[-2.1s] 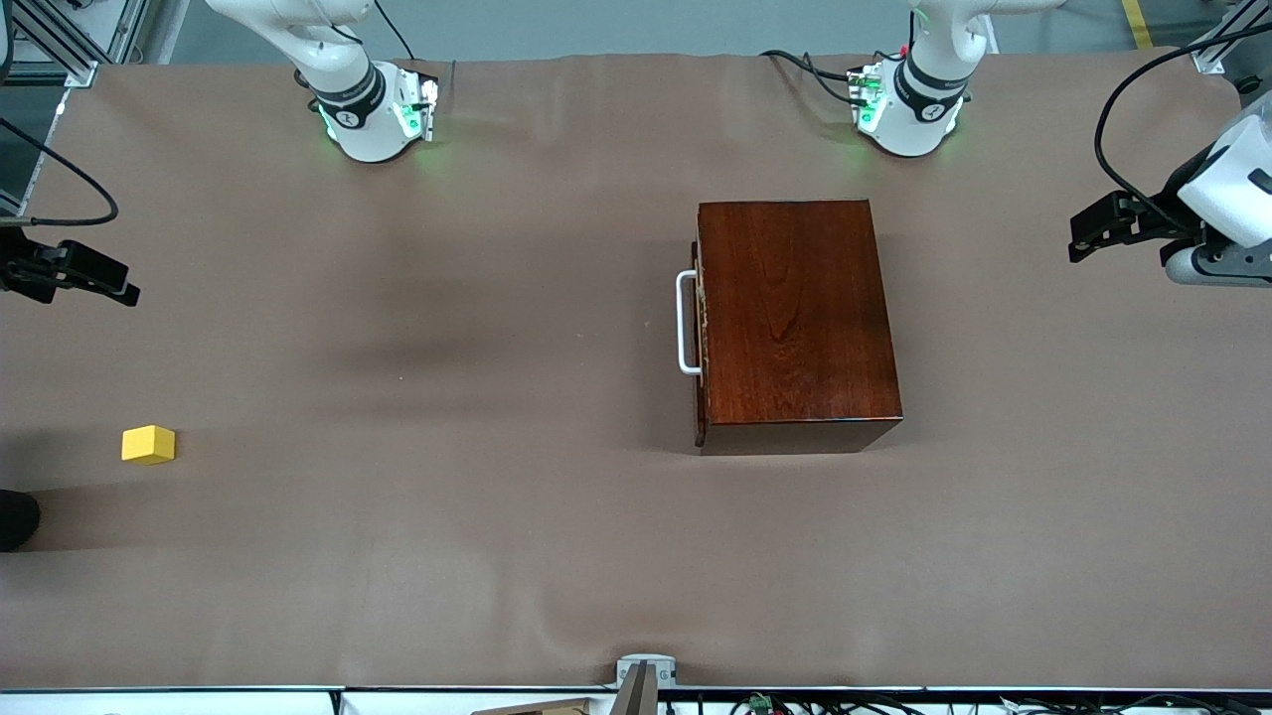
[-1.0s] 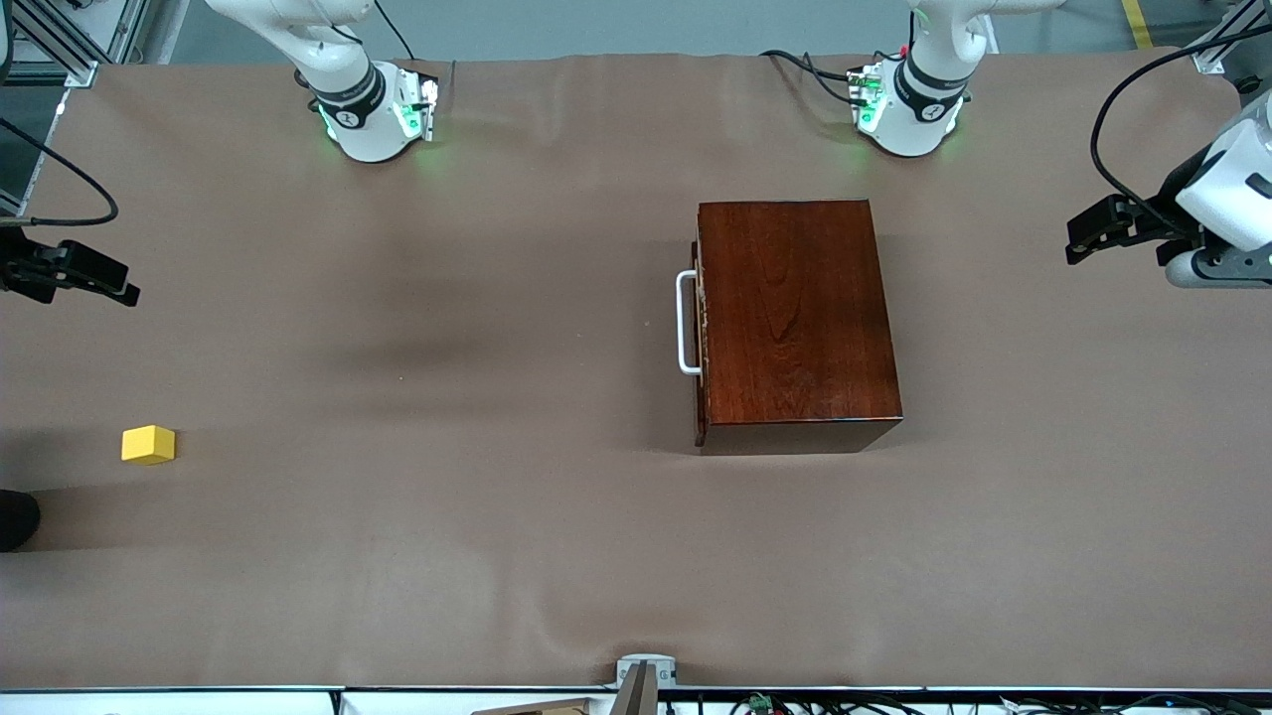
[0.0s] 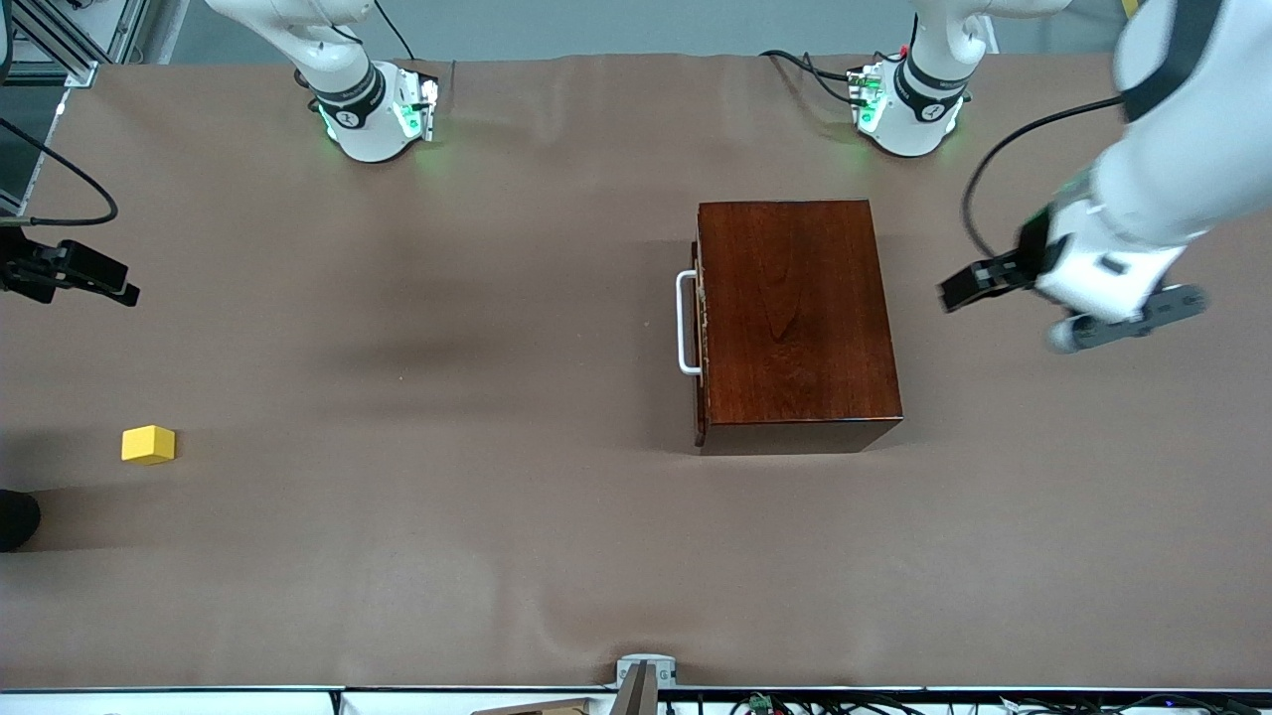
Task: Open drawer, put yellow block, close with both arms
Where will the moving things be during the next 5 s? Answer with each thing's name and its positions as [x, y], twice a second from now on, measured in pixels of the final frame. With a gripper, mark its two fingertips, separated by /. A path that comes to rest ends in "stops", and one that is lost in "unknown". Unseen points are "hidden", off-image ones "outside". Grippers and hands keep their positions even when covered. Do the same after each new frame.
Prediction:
wooden drawer with white handle: [781, 324] [781, 324] [781, 324] [781, 324] [780, 324] [779, 324] [777, 324] [745, 324] [727, 324] [709, 324] [691, 324]
robot's left gripper: [948, 305]/[1019, 283] [793, 334]/[860, 310] [659, 337]/[720, 313] [616, 337]/[674, 319] [621, 329]/[678, 318] [631, 336]/[685, 325] [624, 332]/[677, 319] [587, 333]/[641, 322] [578, 336]/[632, 326] [572, 334]/[627, 326] [533, 321]/[589, 320]

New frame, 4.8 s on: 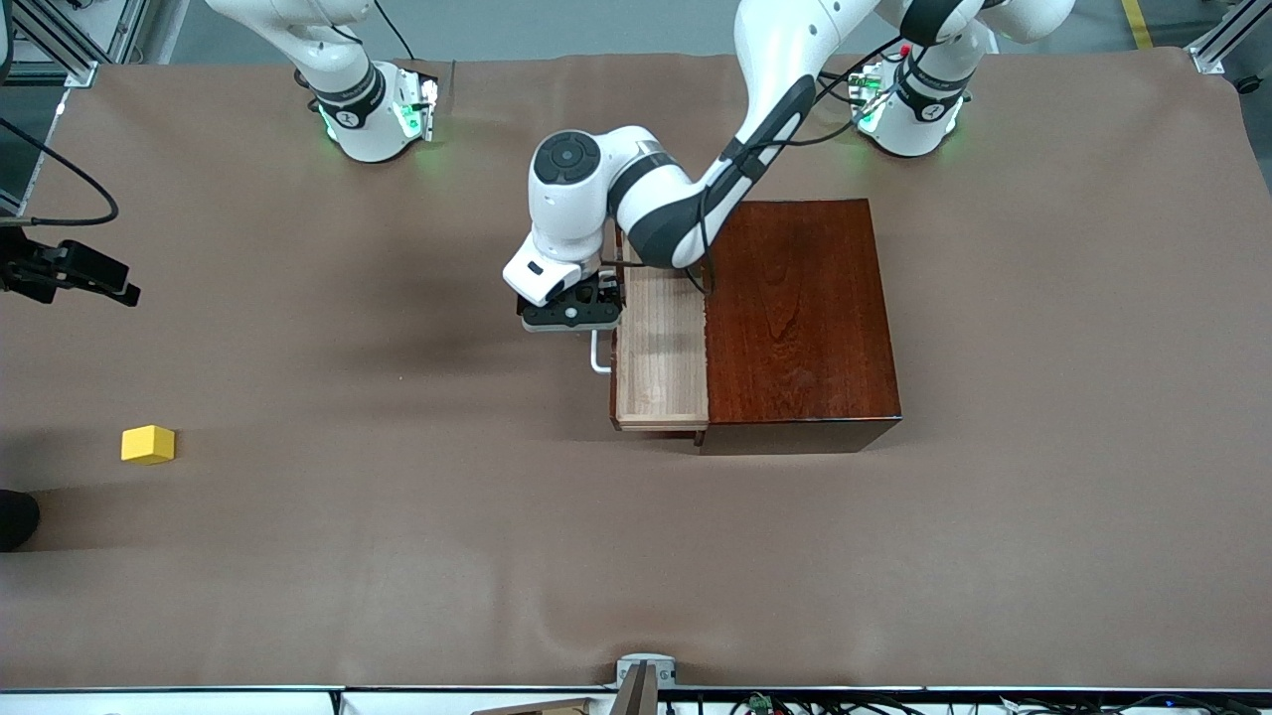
yellow block: [147, 445] [147, 445] [147, 445] [147, 445] [147, 445] [147, 445] [143, 445] [138, 441] [82, 396] [217, 354] [476, 346]
robot's left gripper: [539, 323]/[596, 321] [519, 318]/[576, 319] [524, 345]/[588, 343] [687, 418]/[753, 397] [898, 437]/[961, 410] [1013, 382]/[1084, 365] [1085, 283]/[1170, 281] [1091, 242]/[1180, 250] [1086, 249]/[1173, 257] [1082, 264]/[1169, 273] [1086, 273]/[1172, 280]
robot's right gripper: [56, 296]/[134, 298] [56, 296]/[134, 298] [14, 304]/[95, 311] outside [16, 417]/[79, 417] [89, 467]/[146, 456] [107, 463]/[161, 447] [120, 449]/[150, 440] [54, 418]/[91, 410] [178, 350]/[223, 350] [495, 335]/[532, 348]

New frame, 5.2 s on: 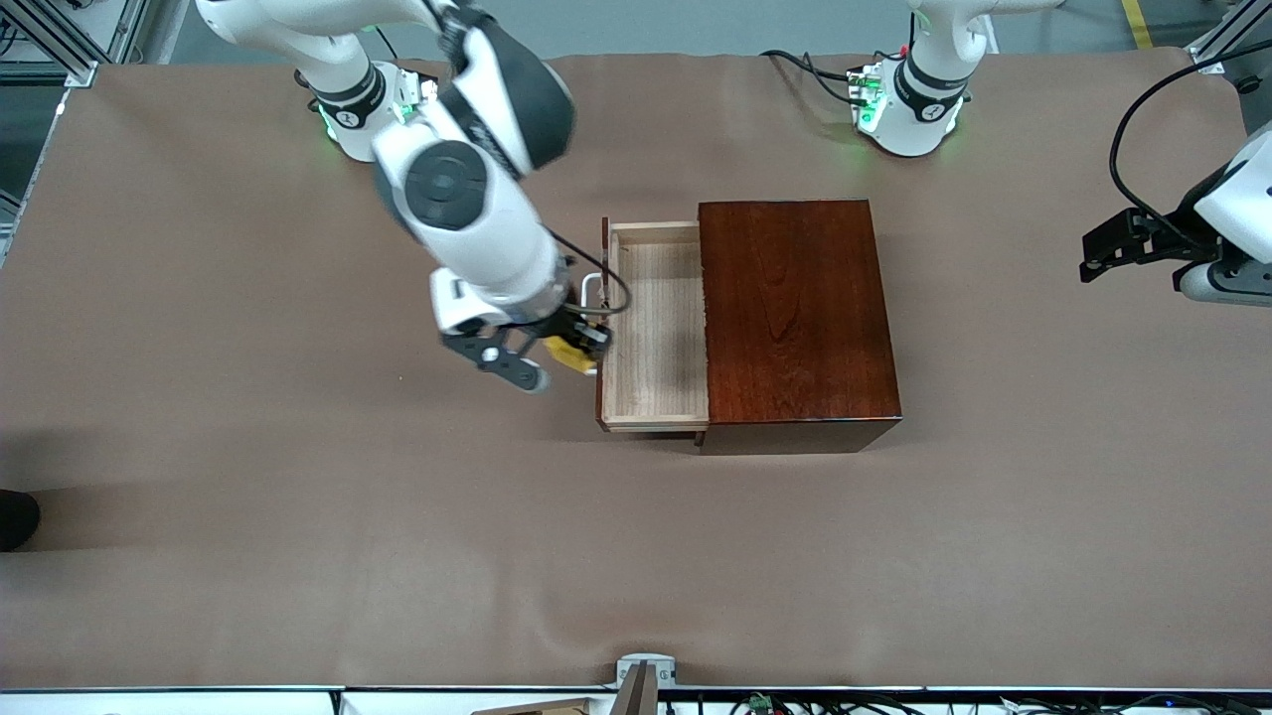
yellow block: [572, 348] [621, 367] [642, 379] stops
robot's left gripper: [1086, 276]/[1173, 283] [1088, 278]/[1175, 286] [1101, 281]/[1188, 287] [1101, 283]/[1188, 289] [1099, 283]/[1186, 290] [1100, 283]/[1186, 290] [1100, 283]/[1186, 290] [1085, 289]/[1169, 287] [871, 283]/[943, 264] [665, 284]/[724, 252] [564, 305]/[599, 259]
robot's right gripper: [560, 336]/[594, 352] [613, 355]/[645, 368] [625, 382]/[659, 386] [638, 375]/[672, 377] [614, 374]/[671, 380] [475, 356]/[540, 367] [243, 351]/[312, 357] [85, 345]/[154, 350] [96, 333]/[164, 339] [70, 309]/[141, 315] [70, 307]/[142, 313]

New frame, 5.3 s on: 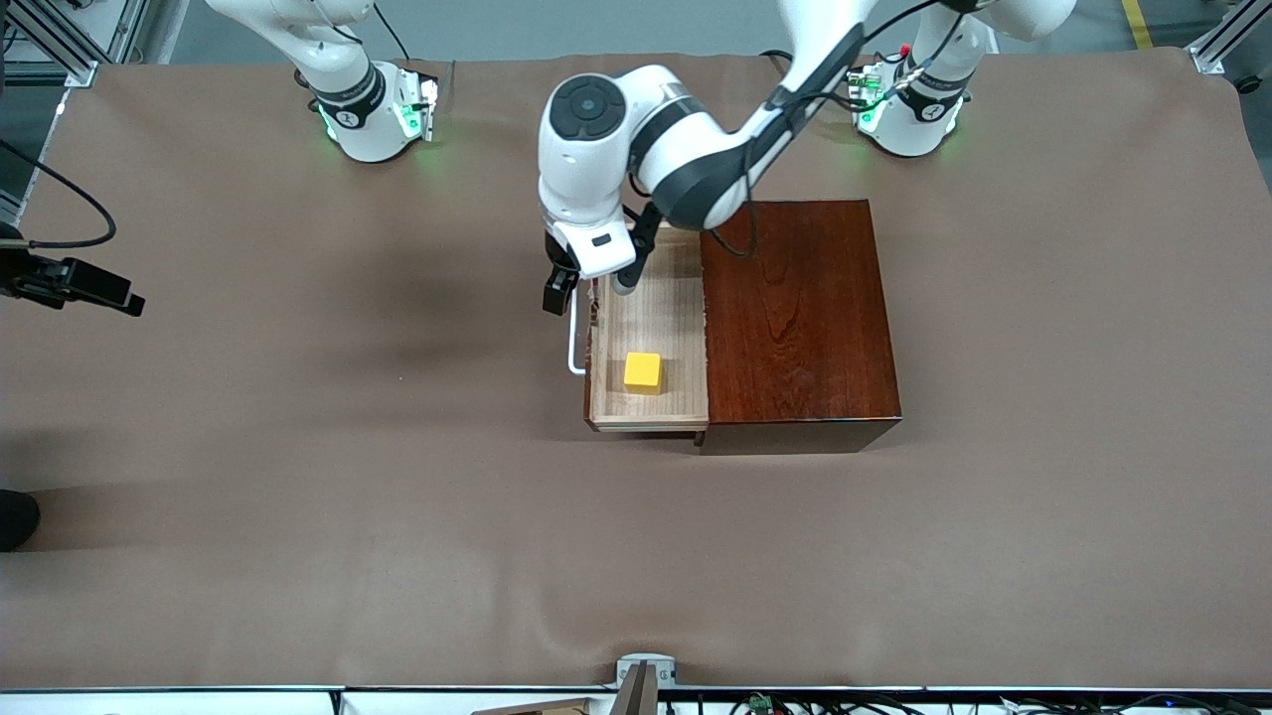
yellow block: [642, 371] [642, 371] [645, 373] [654, 373] [674, 373] [699, 373] hidden hidden hidden hidden hidden
wooden drawer with white handle: [676, 324] [676, 324] [677, 325] [686, 326] [707, 326] [734, 326] [779, 324] stops
robot's left gripper: [559, 307]/[580, 257] [566, 327]/[573, 276] [578, 345]/[583, 294] [589, 349]/[590, 298] [610, 350]/[611, 298] [640, 350]/[638, 298] [699, 363]/[692, 310] [702, 364]/[695, 310] [695, 358]/[688, 303] [785, 414]/[775, 348] [967, 464]/[958, 390]
robot's right gripper: [67, 301]/[139, 308] [54, 297]/[130, 304] stops

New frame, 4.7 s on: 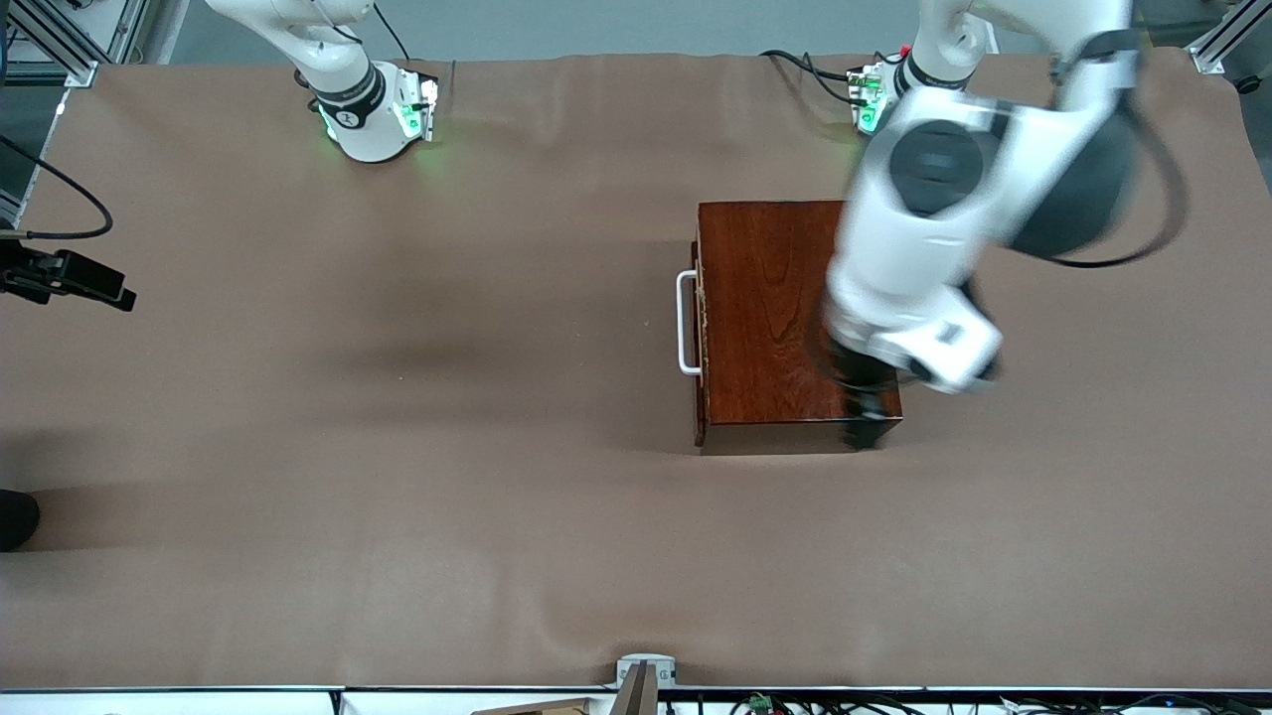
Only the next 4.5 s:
robot's left gripper: [859, 441]/[847, 371] [1010, 461]/[1006, 387] [1066, 379]/[1089, 318] [1090, 304]/[1136, 264] [1084, 276]/[1150, 254] [1076, 261]/[1162, 253] [1087, 252]/[1178, 253] stops

